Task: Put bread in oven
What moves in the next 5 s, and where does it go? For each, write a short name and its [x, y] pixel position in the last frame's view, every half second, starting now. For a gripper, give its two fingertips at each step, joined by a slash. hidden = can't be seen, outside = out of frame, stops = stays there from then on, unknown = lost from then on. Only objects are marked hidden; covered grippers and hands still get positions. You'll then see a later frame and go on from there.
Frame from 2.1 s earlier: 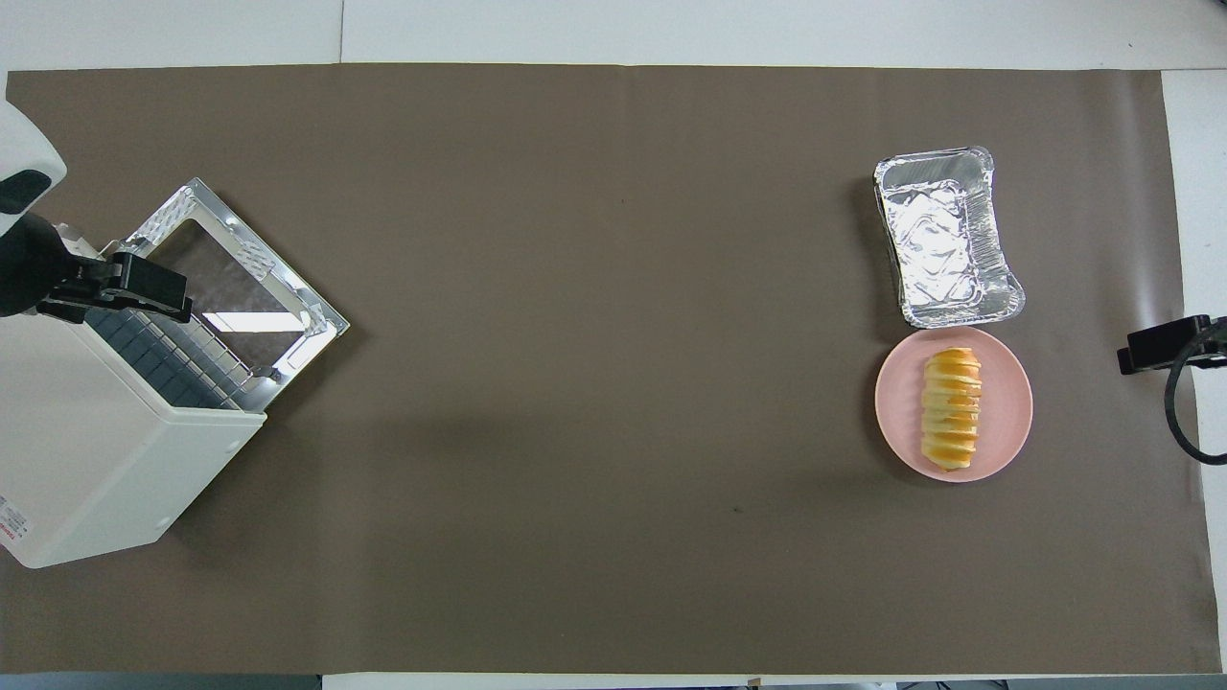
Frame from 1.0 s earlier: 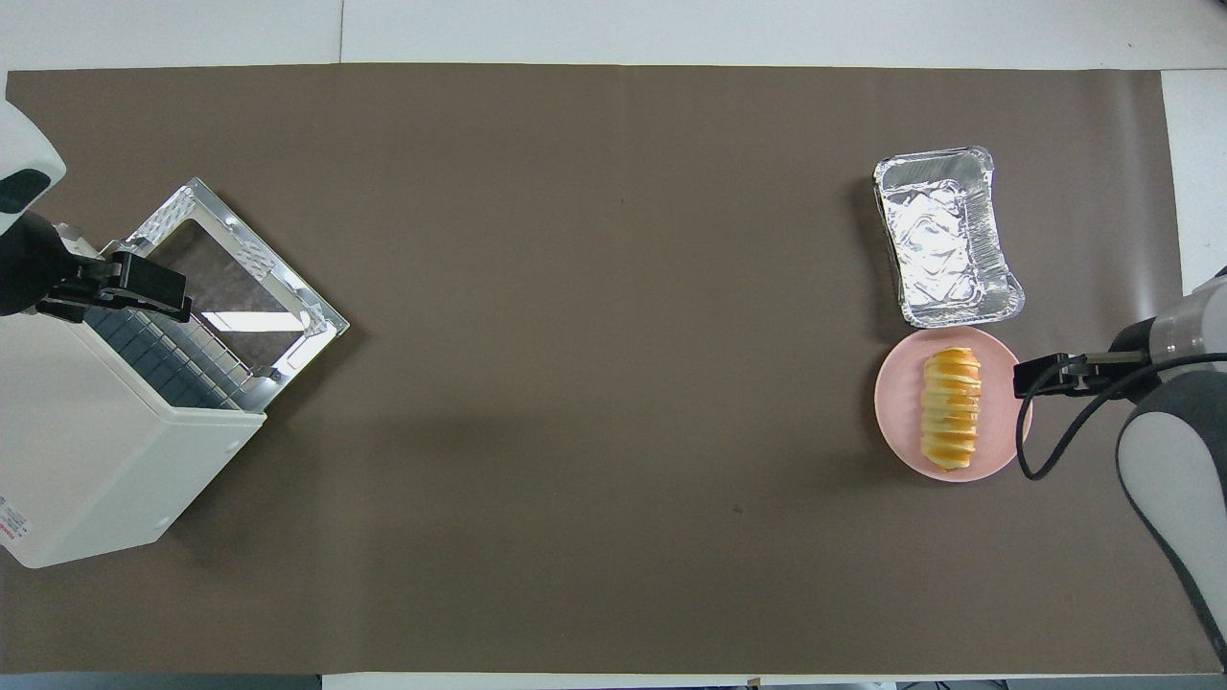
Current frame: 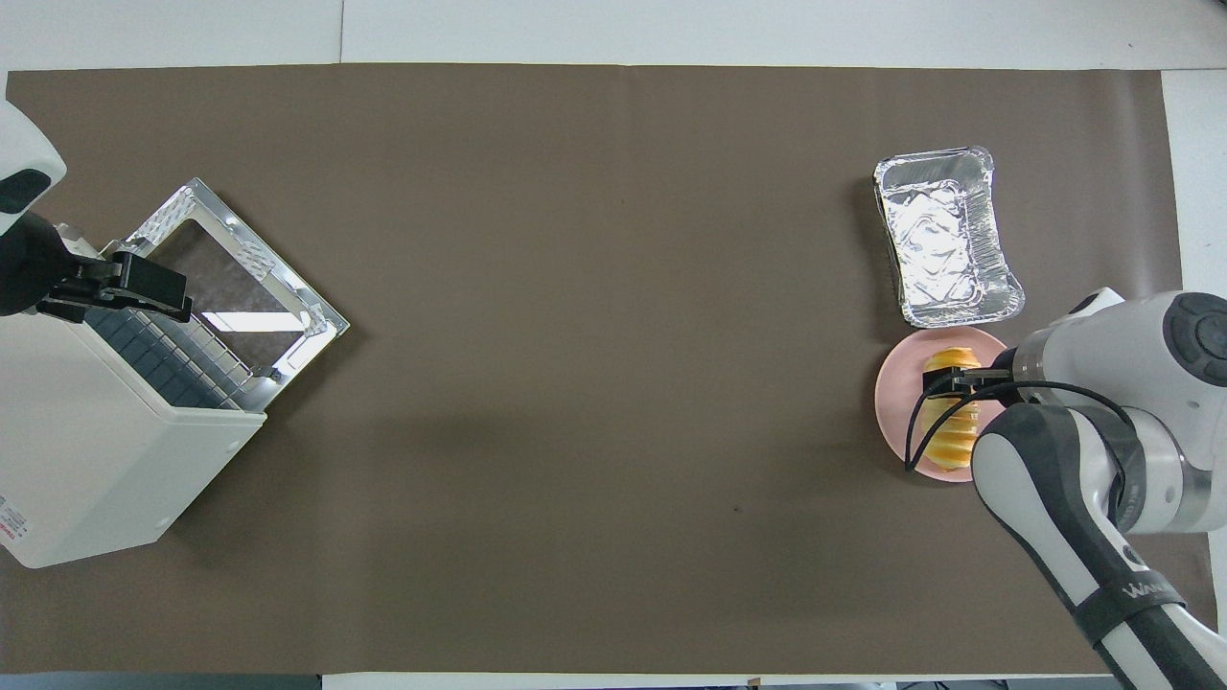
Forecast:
yellow ridged bread loaf: [951, 408] [952, 405] [958, 393] [970, 367] [1007, 288] [990, 244] [955, 245] [940, 253] [934, 255] stops
robot's right gripper: [998, 397]/[927, 393] [972, 412]/[921, 409] [955, 409]/[937, 408] [980, 374]/[954, 372] [1028, 280]/[1002, 280] [1002, 234]/[978, 235] [965, 254]/[935, 256] [1017, 237]/[949, 243] [1033, 230]/[966, 239] [1023, 249]/[976, 255] [987, 249]/[986, 249]

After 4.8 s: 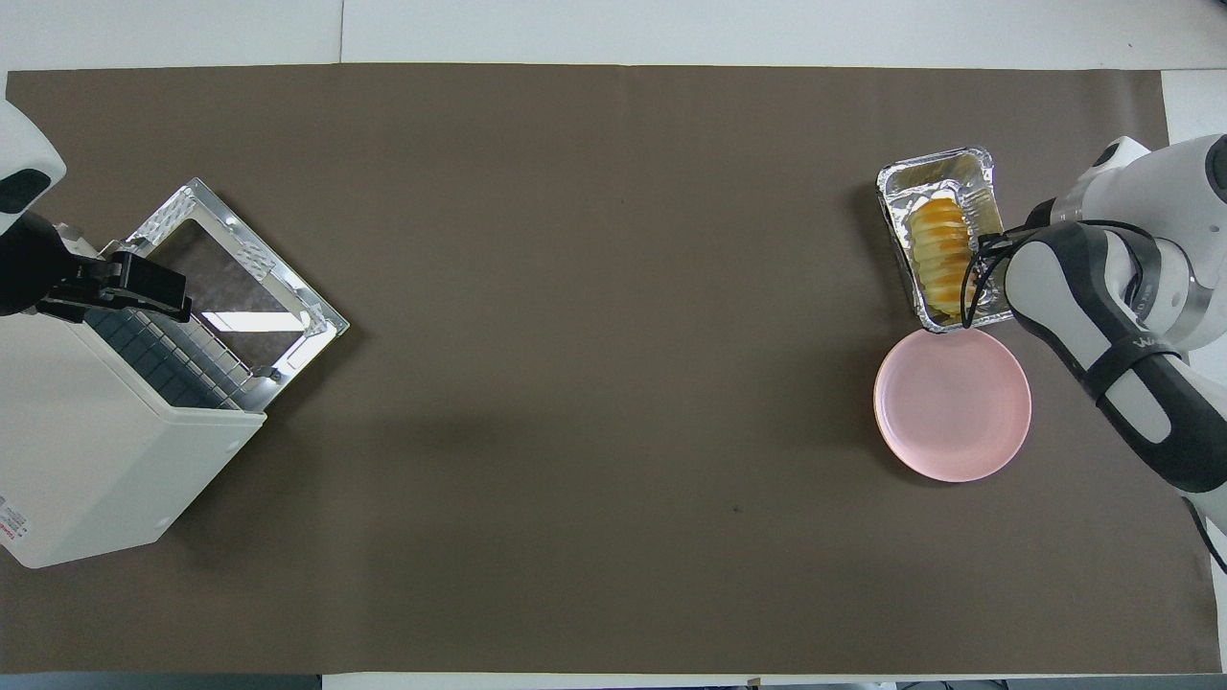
yellow ridged bread loaf: [939, 257] [916, 229] [775, 203] [626, 264] [595, 258] stops
aluminium foil tray: [951, 240] [922, 211] [780, 183] [624, 244] [589, 240] stops
robot's left gripper: [178, 308]/[76, 310] [178, 308]/[76, 310] [178, 308]/[76, 310] [178, 308]/[76, 310] [178, 308]/[76, 310] [178, 308]/[76, 310] [178, 308]/[76, 310] [225, 303]/[124, 304] [463, 239]/[373, 250] [646, 241]/[574, 255] [674, 249]/[606, 263]
robot's right gripper: [997, 251]/[982, 253] [972, 224]/[971, 225] [833, 201]/[831, 201] [672, 267]/[671, 267] [640, 256]/[637, 256] [673, 261]/[620, 263] [799, 215]/[722, 218] [1070, 240]/[969, 253] [1216, 286]/[1102, 289] [1178, 289]/[1075, 286] [1175, 288]/[1072, 286]

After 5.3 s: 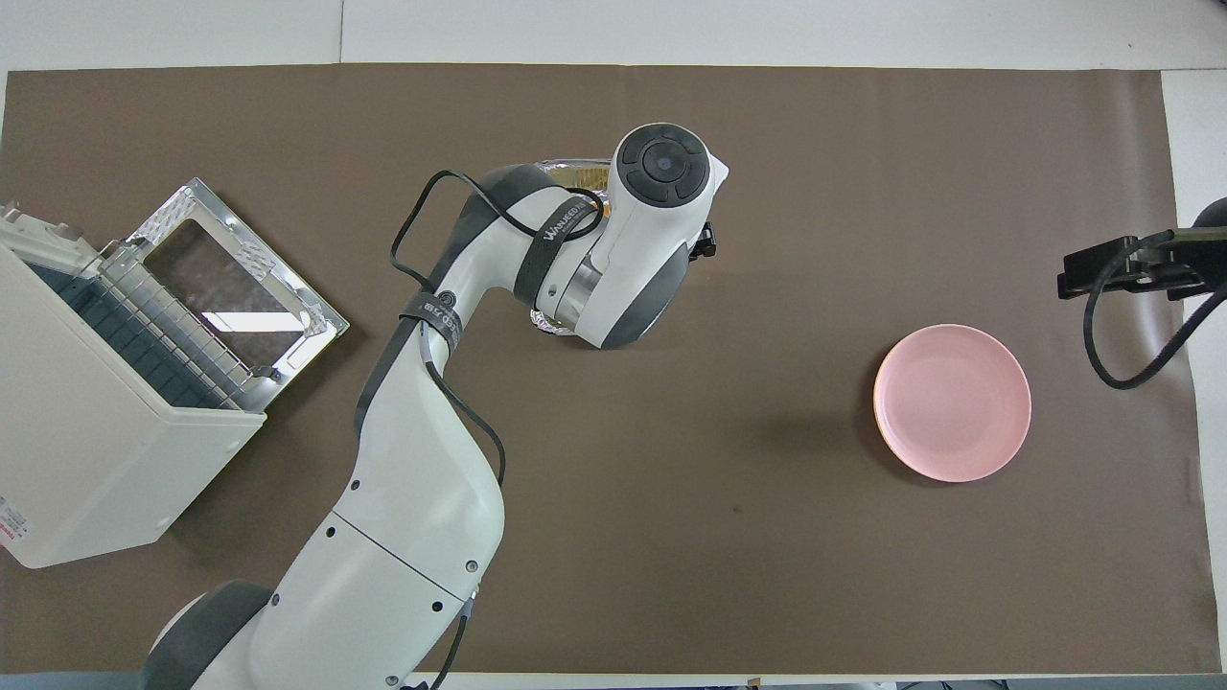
yellow ridged bread loaf: [591, 261] [591, 261] [592, 261] [594, 262] [594, 263] [524, 261] [433, 259] [341, 255] [264, 255] [211, 259] [170, 279]
aluminium foil tray: [591, 247] [591, 247] [591, 247] [594, 249] [594, 249] [527, 248] [438, 245] [339, 245] [259, 245] [205, 248] [163, 270]
robot's left gripper: [678, 255]/[612, 268] [689, 271]/[630, 286] [671, 273]/[639, 282] [648, 250]/[614, 262] [641, 257]/[637, 258] [610, 248]/[608, 248] [484, 219]/[483, 220] [384, 213]/[383, 214] [311, 224]/[310, 225] [246, 226]/[245, 227] [218, 255]/[217, 256]
robot's right gripper: [1169, 287]/[1067, 287] [1201, 291]/[1098, 285] [1196, 299]/[1093, 294] [1190, 307]/[1089, 301] [1185, 310]/[1084, 304] [1195, 310]/[1092, 303] stops

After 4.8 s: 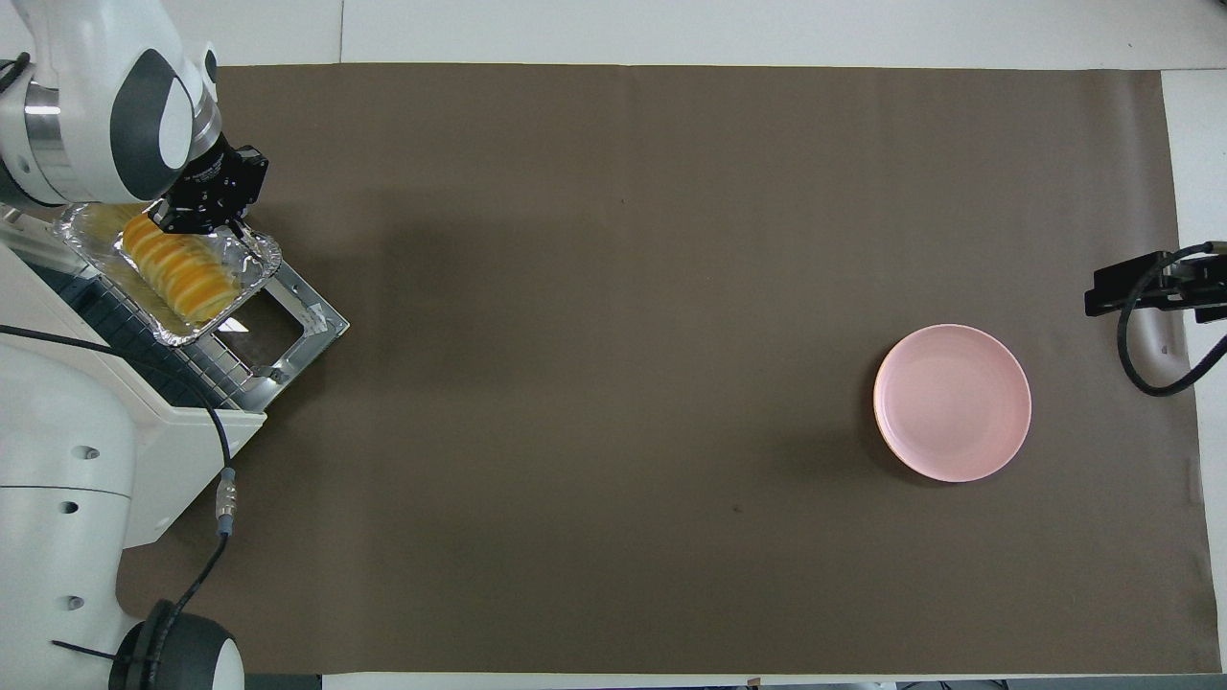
yellow ridged bread loaf: [178, 266] [157, 301] [142, 326] [136, 335] stops
aluminium foil tray: [173, 257] [149, 290] [136, 309] [130, 316] [122, 318] [113, 316] [111, 316] [114, 315] [120, 313] stops
robot's left gripper: [217, 246]/[215, 247] [211, 260]/[209, 261] [197, 283]/[195, 284] [190, 300]/[189, 301] [181, 302]/[180, 303] [167, 302]/[165, 303] [167, 301]/[166, 302] [175, 288]/[157, 302] [191, 257]/[127, 306] [189, 239]/[119, 286] [211, 216]/[143, 264]

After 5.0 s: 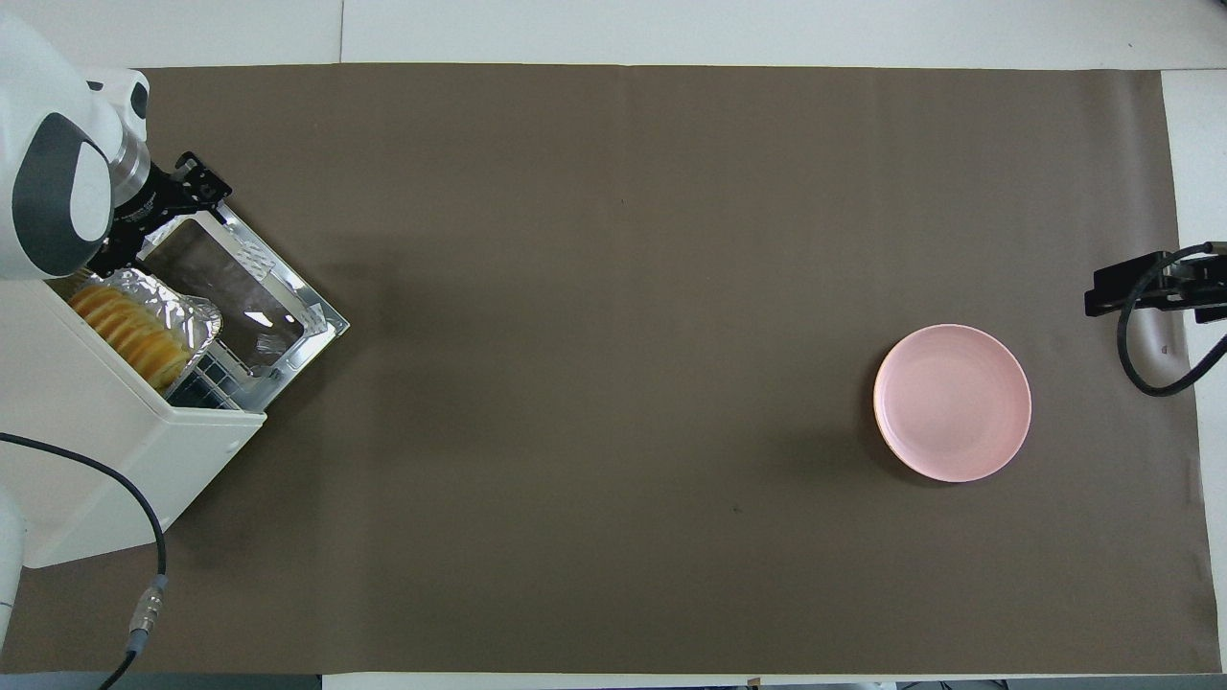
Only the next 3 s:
robot's left gripper: [211, 218]/[142, 266] [275, 216]/[203, 258] [270, 228]/[182, 264] [200, 289]/[99, 303] [171, 334]/[69, 338] [182, 336]/[80, 334] [172, 326]/[68, 325]

